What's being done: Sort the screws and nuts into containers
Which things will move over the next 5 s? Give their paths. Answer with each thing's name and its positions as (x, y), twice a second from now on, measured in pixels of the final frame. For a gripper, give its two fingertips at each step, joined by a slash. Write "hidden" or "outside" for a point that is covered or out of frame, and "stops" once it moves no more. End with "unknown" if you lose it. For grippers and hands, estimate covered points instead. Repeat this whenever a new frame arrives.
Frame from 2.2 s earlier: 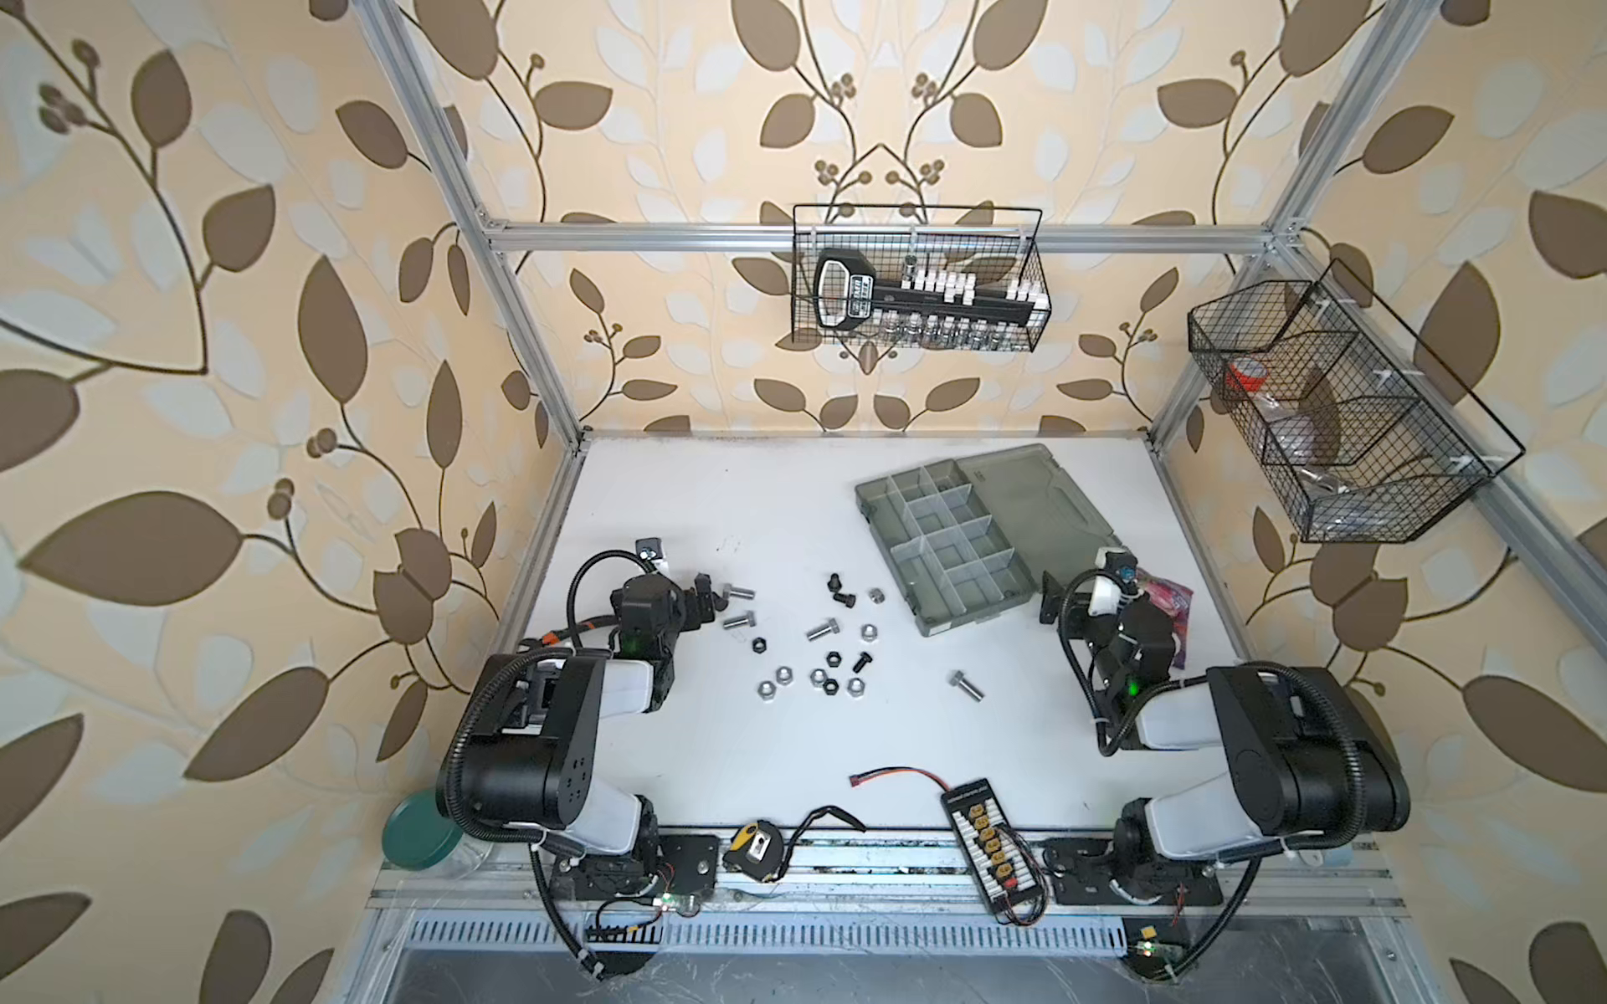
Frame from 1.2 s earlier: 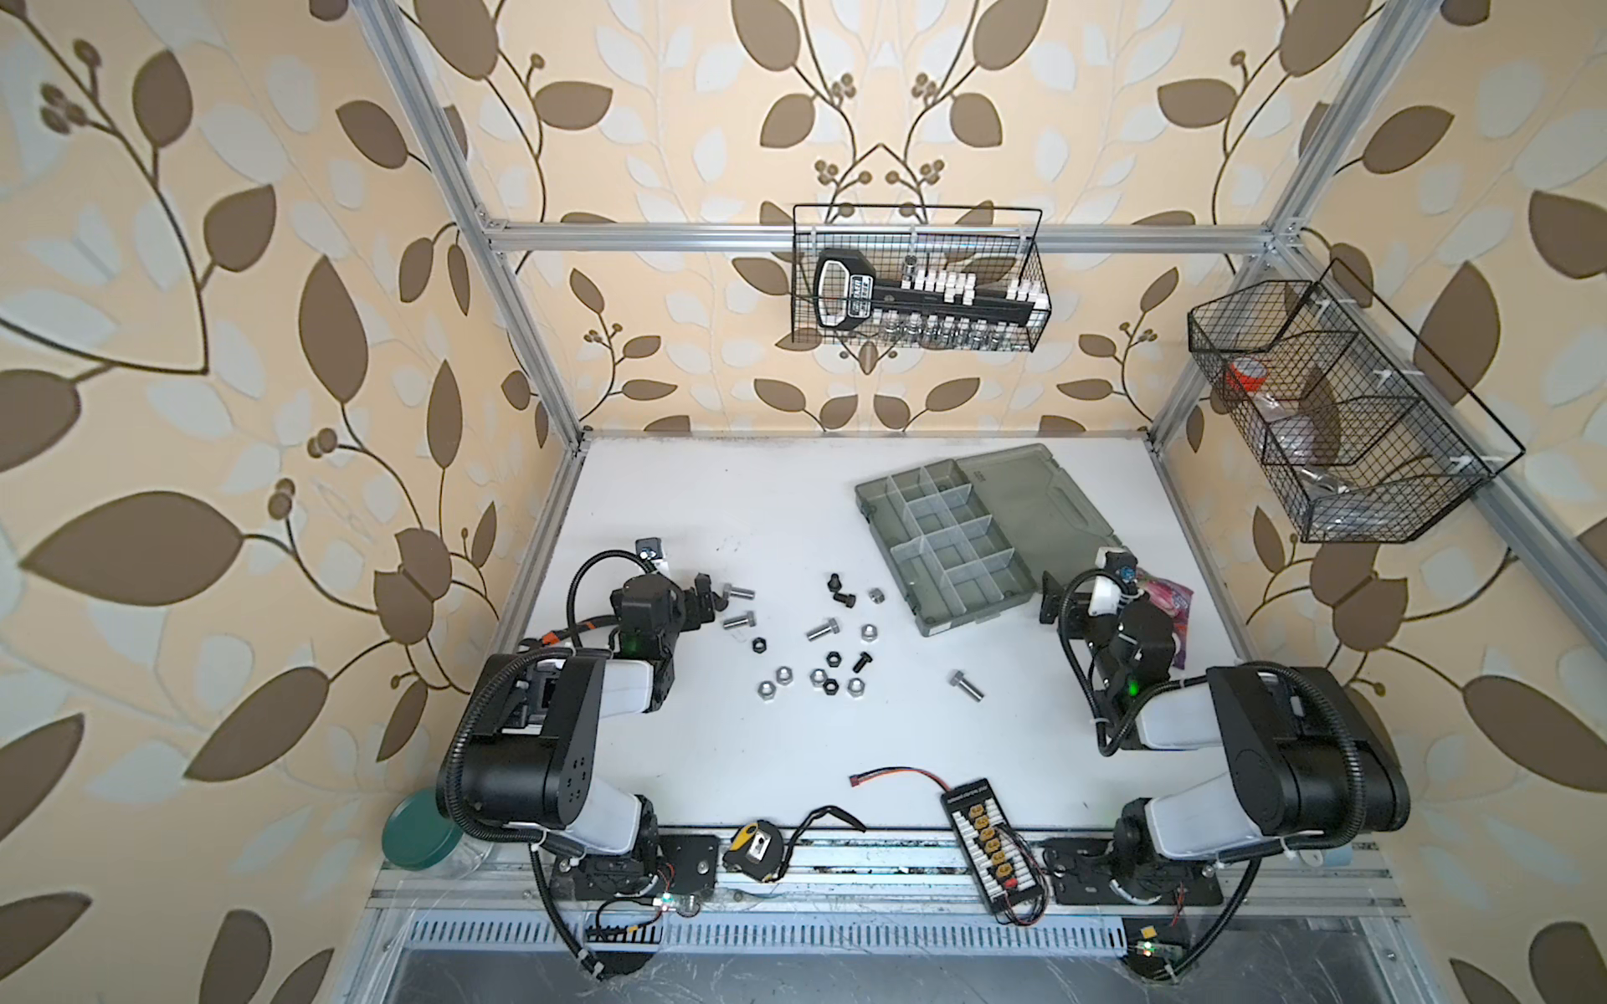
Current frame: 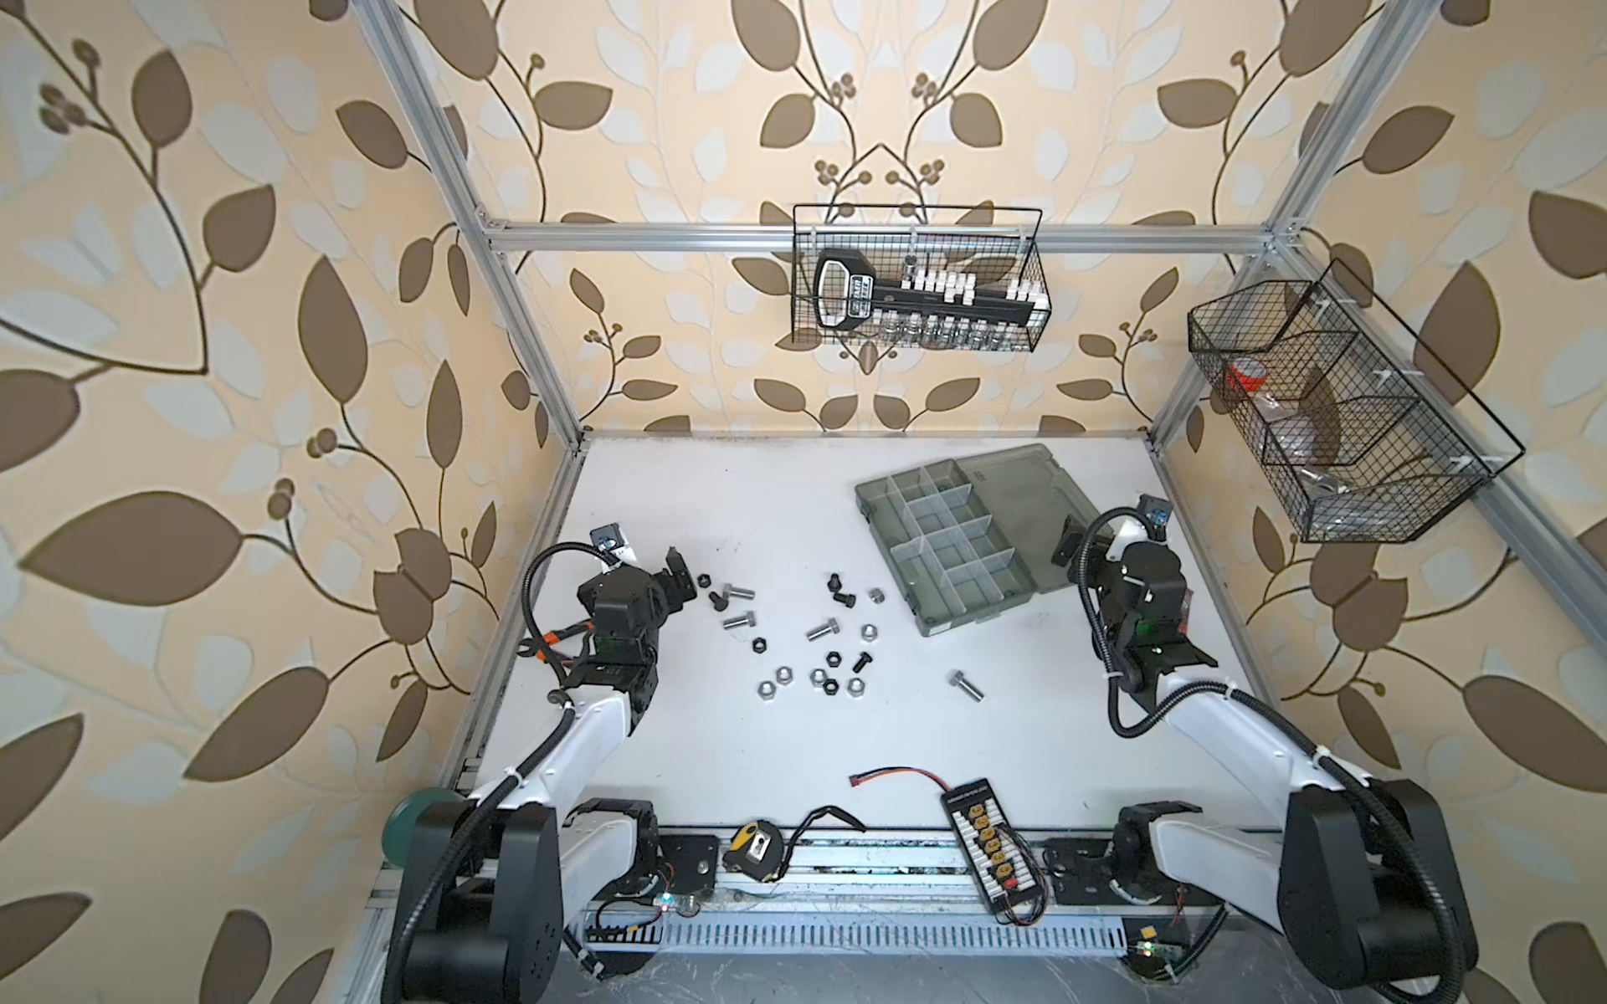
robot's left gripper: (612, 572)/(673, 552) (649, 596)/(708, 571) (654, 604)/(712, 578) (654, 606)/(712, 580) (654, 608)/(712, 582) (653, 606)/(711, 580) (652, 605)/(711, 578) (647, 606)/(706, 579) (638, 602)/(696, 571) stops
robot's right gripper: (1068, 520)/(1132, 538) (979, 611)/(1040, 617) (955, 670)/(1000, 671) (950, 690)/(982, 690) (948, 687)/(965, 686) (943, 688)/(958, 686) (948, 689)/(956, 688) (928, 649)/(936, 647) (927, 581)/(935, 580) stops

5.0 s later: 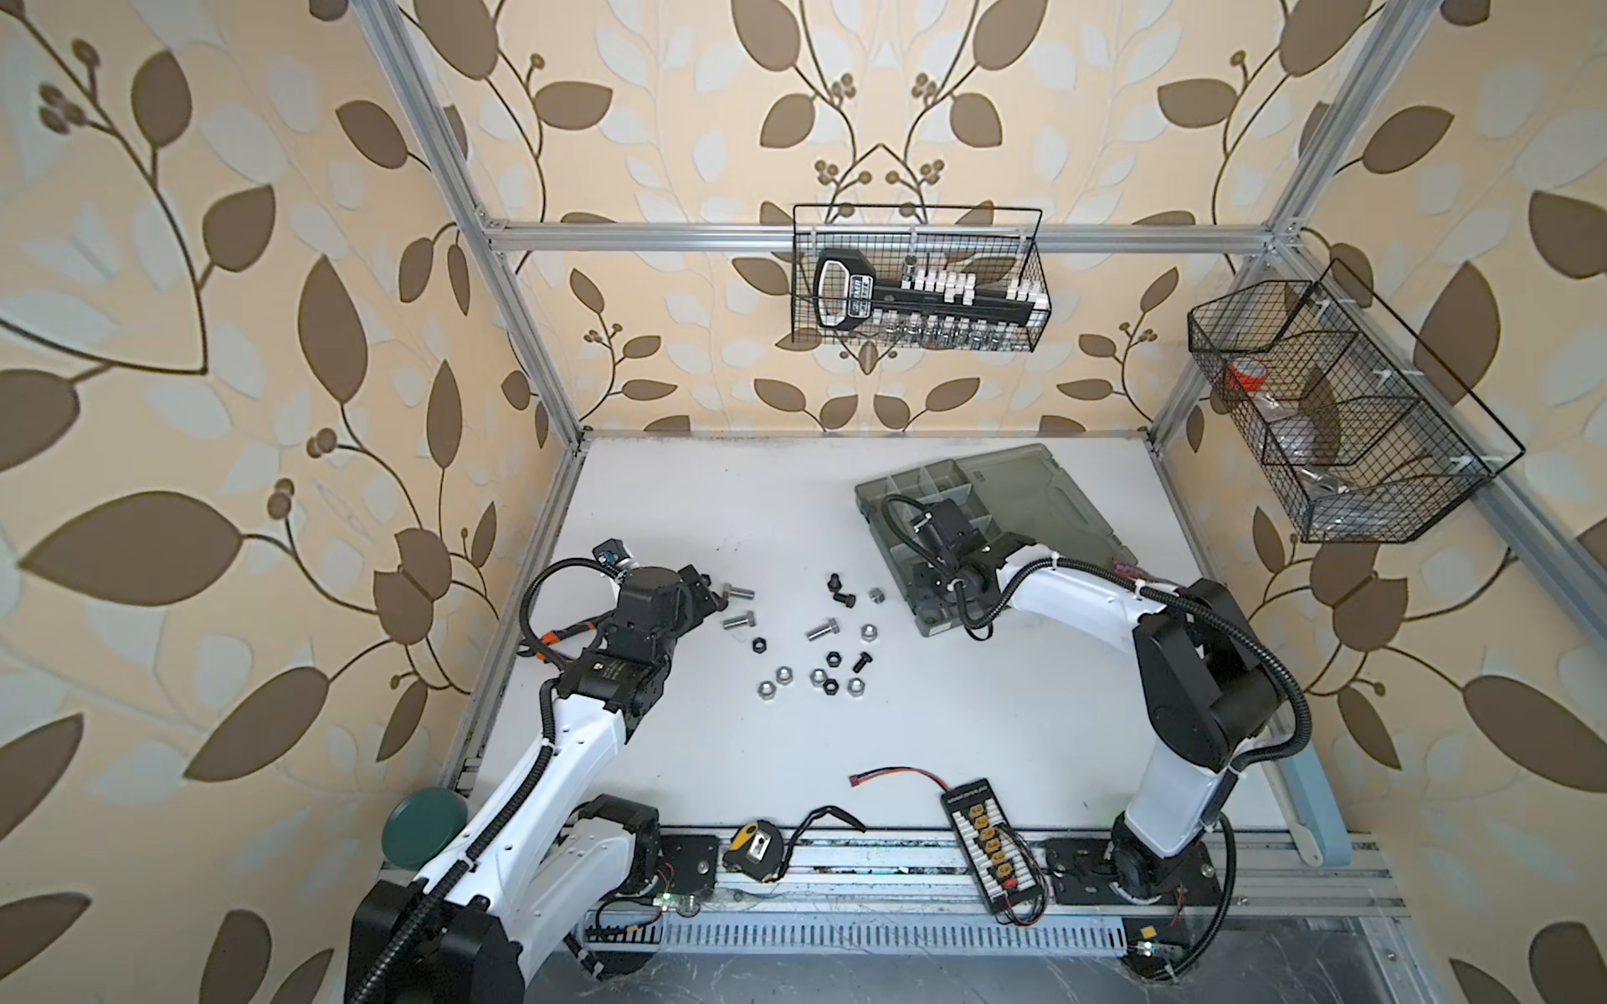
robot's left gripper: (635, 608)/(693, 575) (635, 611)/(693, 578) (635, 612)/(694, 579) (635, 613)/(693, 580) (634, 613)/(693, 580) (635, 614)/(693, 581) (635, 614)/(694, 581) (635, 609)/(693, 576) (656, 616)/(712, 584) (662, 625)/(717, 591) (666, 627)/(721, 594)
robot's right gripper: (923, 589)/(942, 586) (888, 596)/(910, 591) (843, 655)/(862, 648) (815, 659)/(839, 651) (804, 650)/(835, 642) (799, 630)/(828, 622) (821, 625)/(831, 621) (847, 612)/(853, 610) (947, 579)/(953, 579) (941, 594)/(947, 594) (921, 594)/(928, 592)

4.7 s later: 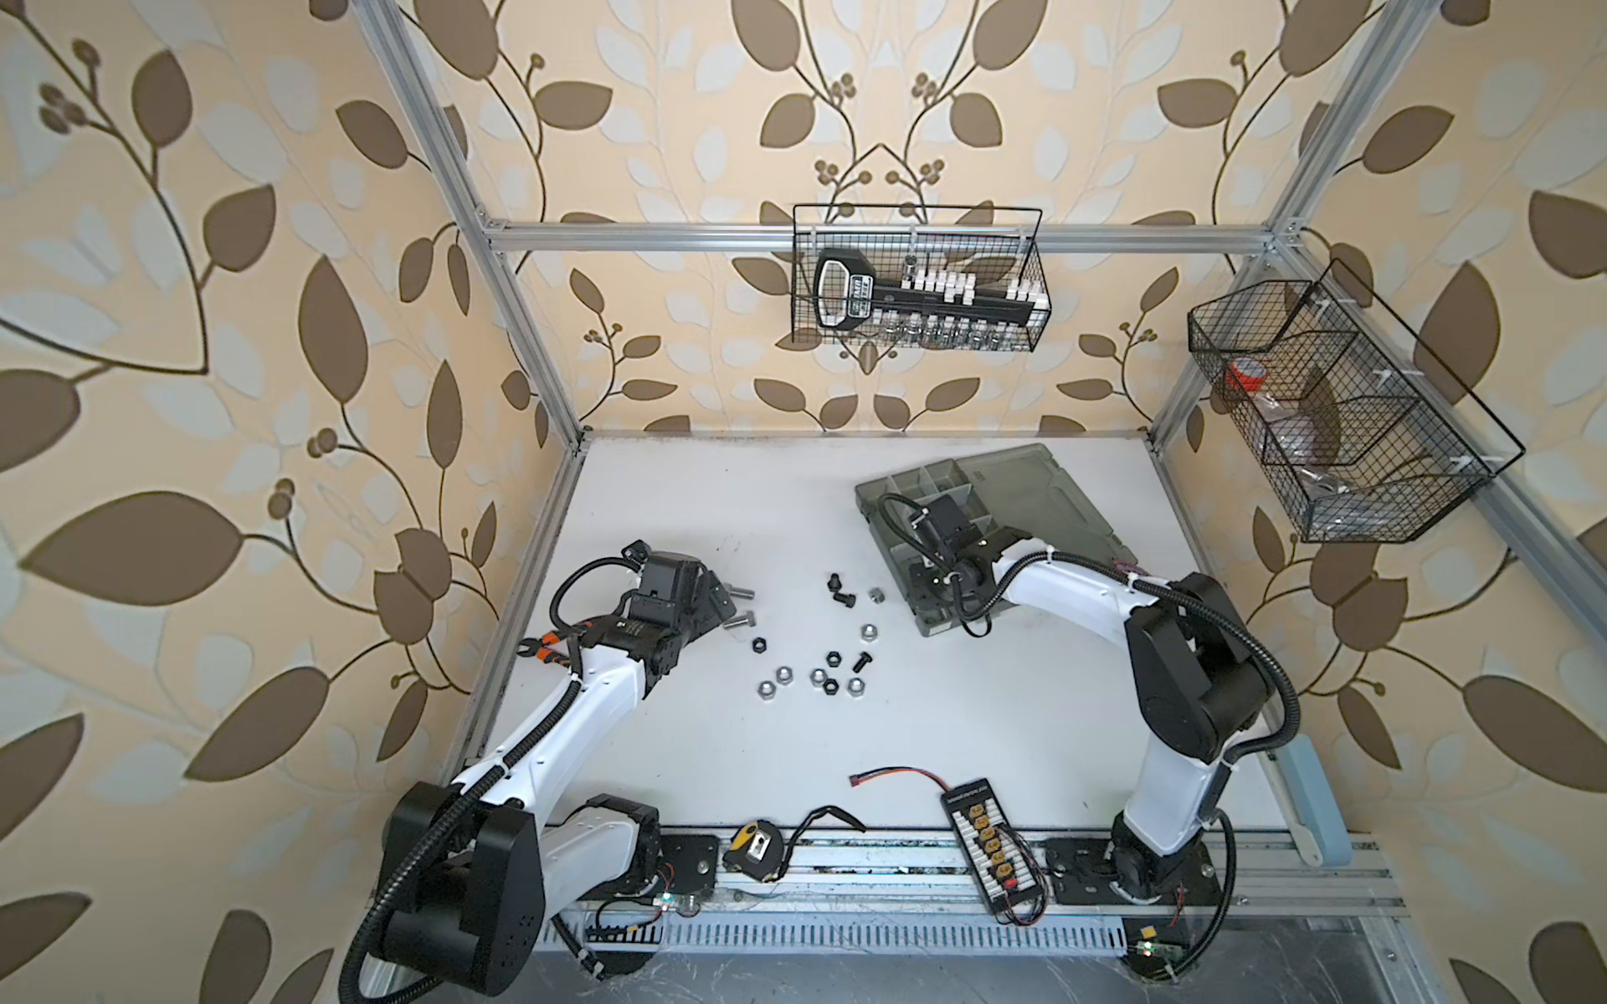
robot's left gripper: (662, 626)/(718, 593) (668, 629)/(723, 596) (688, 615)/(729, 591) (728, 605)/(758, 584) (731, 600)/(755, 582) (733, 599)/(754, 583) (737, 593)/(746, 587) (757, 586)/(763, 583) (860, 572)/(866, 569) (907, 575)/(914, 574) (916, 566)/(935, 560)
robot's right gripper: (925, 592)/(931, 591) (916, 592)/(936, 588) (912, 571)/(939, 566) (899, 569)/(957, 561) (905, 563)/(964, 557) (906, 565)/(965, 559) (906, 566)/(965, 561) (928, 548)/(990, 548) (971, 542)/(1036, 552) (989, 544)/(1055, 558) (988, 544)/(1055, 558)

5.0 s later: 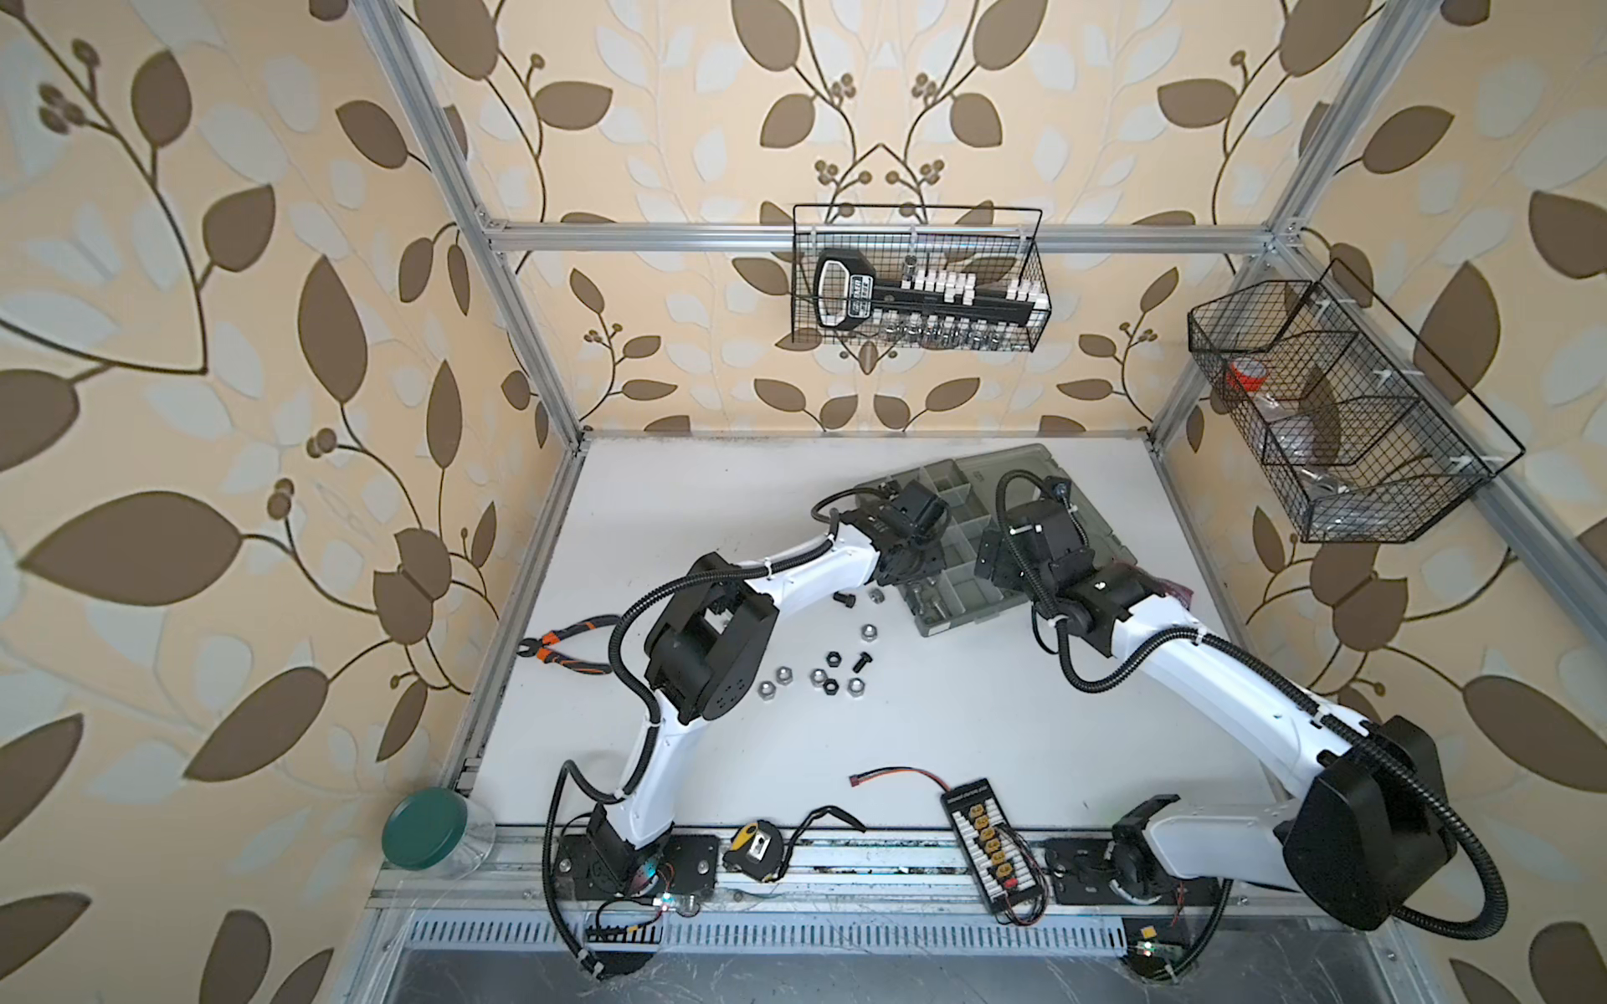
robot's left gripper: (916, 566)/(935, 560) (888, 559)/(926, 550) (750, 560)/(813, 545) (687, 625)/(746, 610) (693, 648)/(746, 638) (703, 647)/(750, 640) (725, 614)/(763, 609) (735, 617)/(765, 612) (735, 629)/(759, 625) (740, 622)/(760, 619) (749, 615)/(757, 614)

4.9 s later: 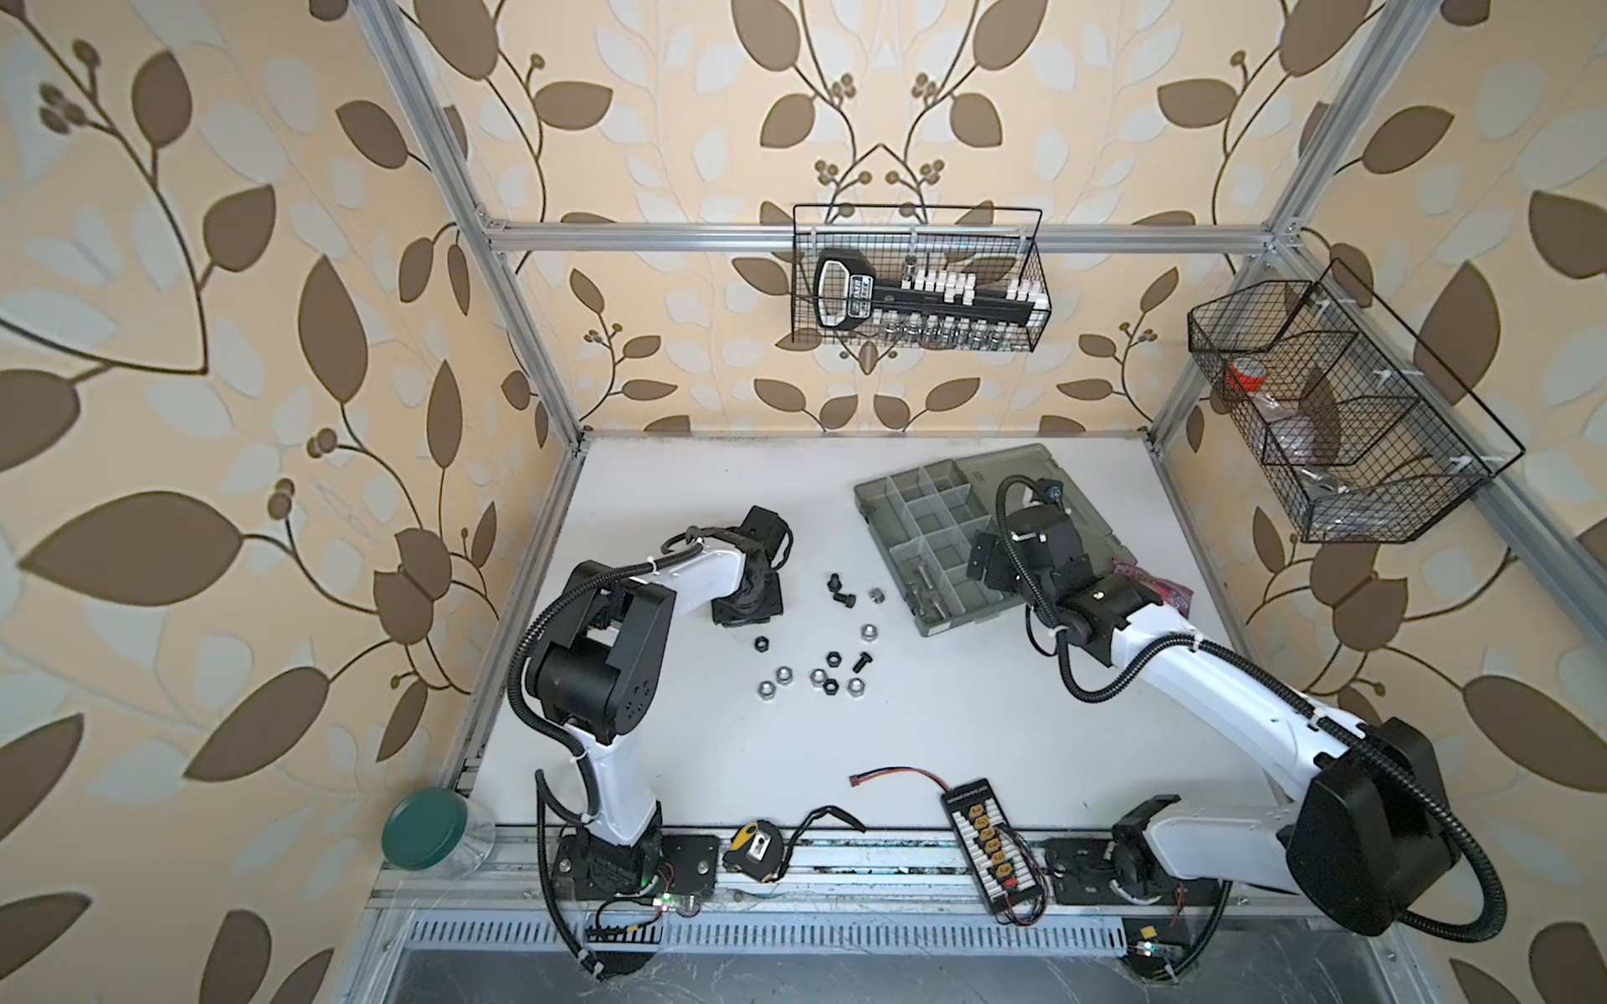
robot's left gripper: (747, 617)/(757, 616) (751, 613)/(759, 613) (840, 604)/(848, 604) (905, 590)/(913, 590) (925, 579)/(932, 579) (913, 580)/(940, 579) (811, 556)/(874, 548) (691, 618)/(751, 587) (687, 632)/(743, 594) stops
robot's right gripper: (976, 543)/(1040, 555) (976, 543)/(1040, 555) (977, 542)/(1041, 554) (981, 540)/(1046, 553) (982, 540)/(1047, 553) (982, 540)/(1047, 553) (946, 549)/(1009, 556) (867, 580)/(914, 571) (826, 582)/(853, 572) stops

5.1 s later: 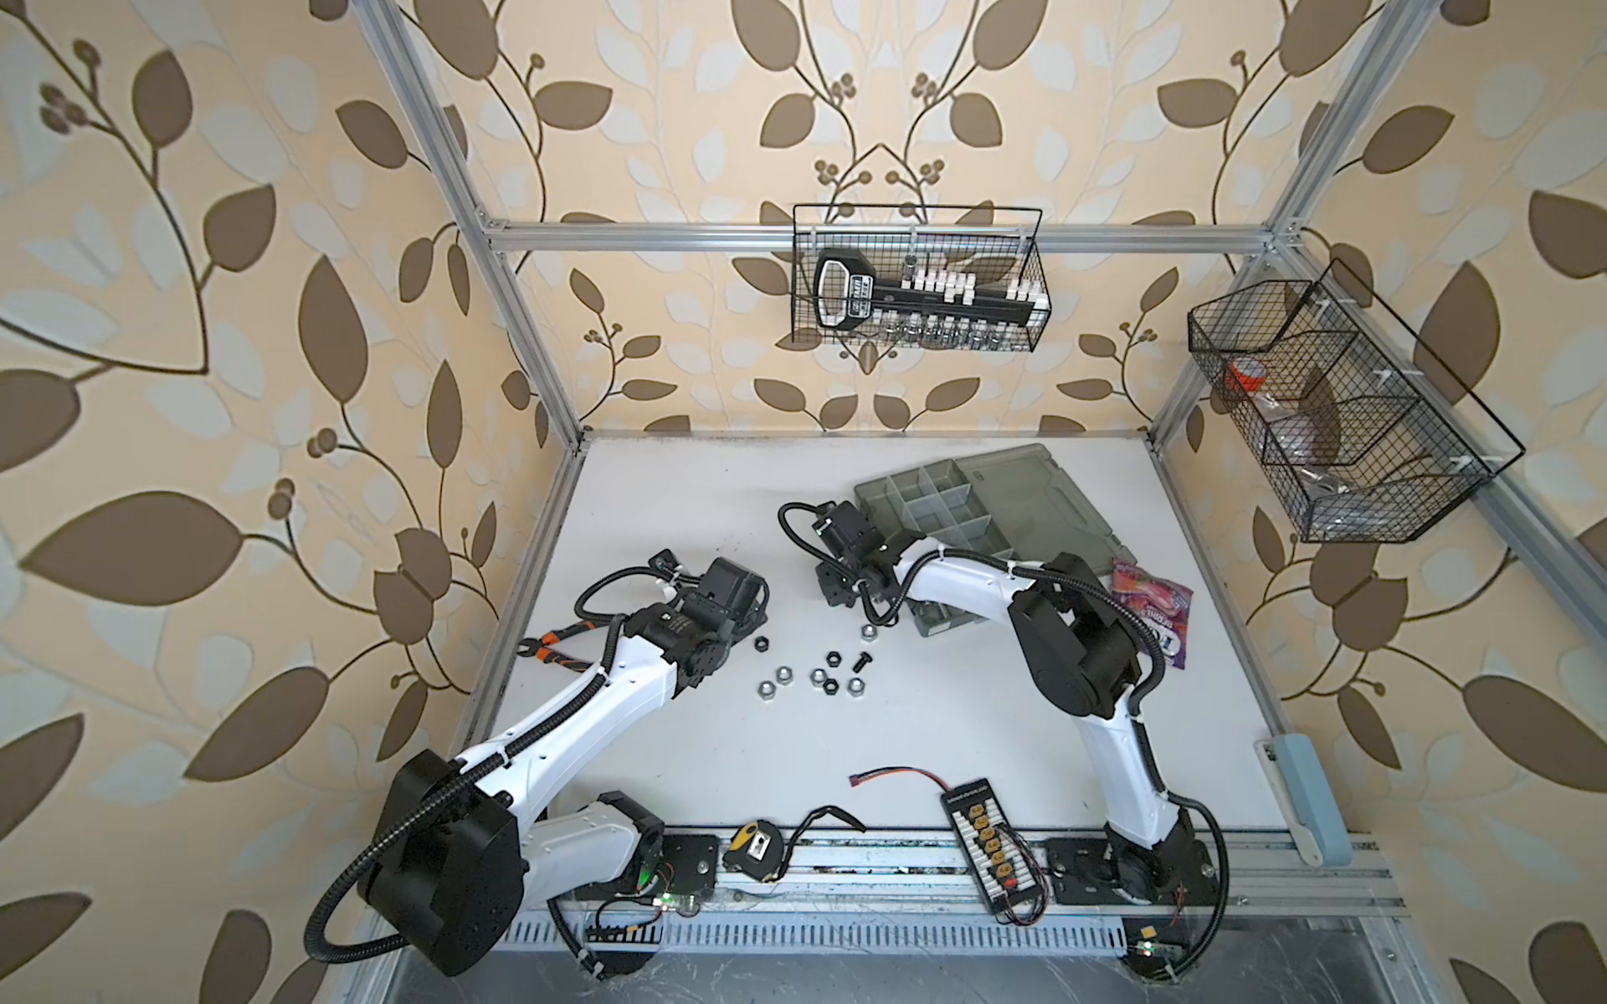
robot's right gripper: (828, 582)/(848, 575) (833, 582)/(840, 580) (835, 580)/(840, 577) (863, 517)/(869, 516) (887, 498)/(893, 497) (882, 514)/(898, 511) (882, 524)/(903, 520) (851, 574)/(877, 560) (841, 614)/(866, 596) (837, 607)/(859, 590) (839, 598)/(856, 585)

